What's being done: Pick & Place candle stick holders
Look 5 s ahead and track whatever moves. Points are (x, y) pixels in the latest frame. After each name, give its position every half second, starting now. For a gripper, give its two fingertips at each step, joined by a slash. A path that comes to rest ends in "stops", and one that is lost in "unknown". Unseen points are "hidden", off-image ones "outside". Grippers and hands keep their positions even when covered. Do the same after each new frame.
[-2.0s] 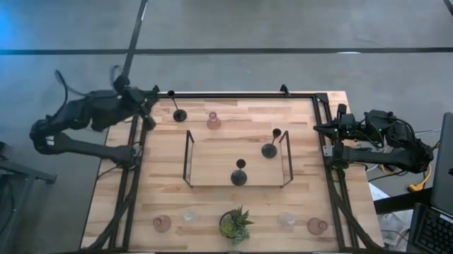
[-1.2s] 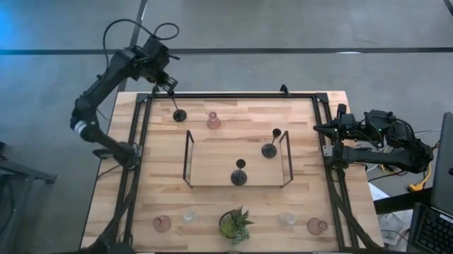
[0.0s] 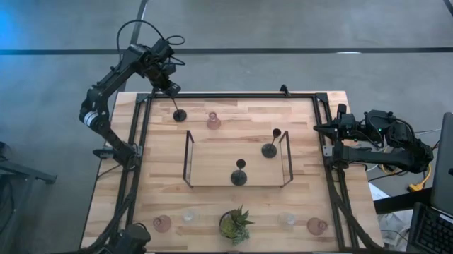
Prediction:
black metal candlestick holder: (177, 107) (176, 105) (175, 104) (185, 107) (202, 114) (204, 119) (205, 125) (205, 133) (203, 140) (199, 142) (198, 144)
robot's left gripper: (168, 88)/(171, 90) (171, 95)/(173, 97) (171, 93)/(171, 93) (174, 83)/(175, 84) (189, 98)/(190, 99) (193, 106)/(193, 107) (196, 112)/(196, 113) (201, 120)/(200, 121) (197, 126)/(197, 127) (193, 129)/(193, 130) (195, 131)/(195, 132)

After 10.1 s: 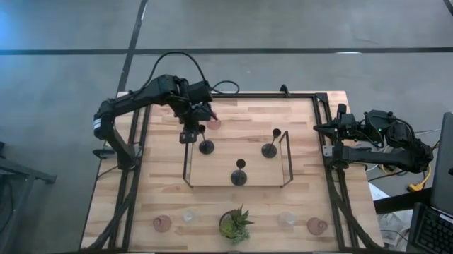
robot's left gripper: (201, 127)/(200, 132) (203, 128)/(202, 132) (202, 130)/(202, 131) (200, 131)/(200, 132) (199, 129)/(199, 130) (197, 125)/(198, 125) (197, 122)/(197, 123) (196, 122)/(196, 122) (196, 123)/(197, 123) (197, 122)/(197, 124) (197, 121)/(198, 127)

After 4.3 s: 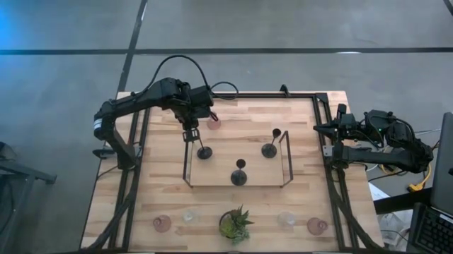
robot's left gripper: (196, 122)/(197, 124) (196, 121)/(197, 126) (197, 120)/(199, 128) (198, 121)/(200, 130) (199, 116)/(202, 126) (199, 116)/(201, 125) (197, 122)/(198, 131) (197, 99)/(200, 108) (198, 76)/(203, 83) (207, 84)/(209, 91) (211, 98)/(213, 105)

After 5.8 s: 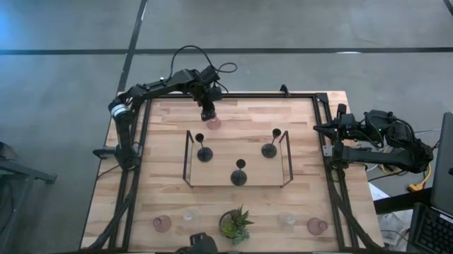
pink glass candle holder: (214, 121) (214, 121) (213, 122) (214, 121) (221, 116) (228, 119) (232, 127) (233, 136) (236, 144) (236, 149) (236, 150)
robot's left gripper: (215, 105)/(216, 111) (215, 106)/(216, 112) (213, 107)/(214, 114) (214, 112)/(214, 114) (220, 109)/(220, 110) (228, 114)/(227, 115) (233, 122)/(233, 123) (235, 131)/(234, 132) (238, 136)/(237, 137) (239, 141)/(238, 142) (239, 142)/(238, 143)

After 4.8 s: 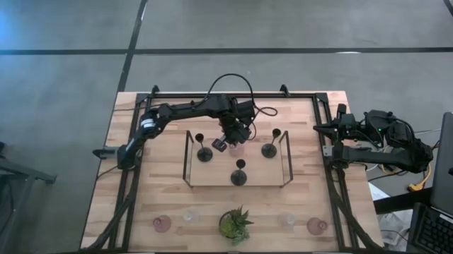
robot's left gripper: (238, 142)/(237, 143) (240, 141)/(238, 143) (241, 140)/(239, 143) (242, 139)/(241, 142) (242, 130)/(240, 133) (231, 119)/(231, 121) (195, 127)/(196, 128) (193, 166)/(193, 168) (184, 197)/(184, 198) (178, 214)/(178, 215) (165, 221)/(165, 222)

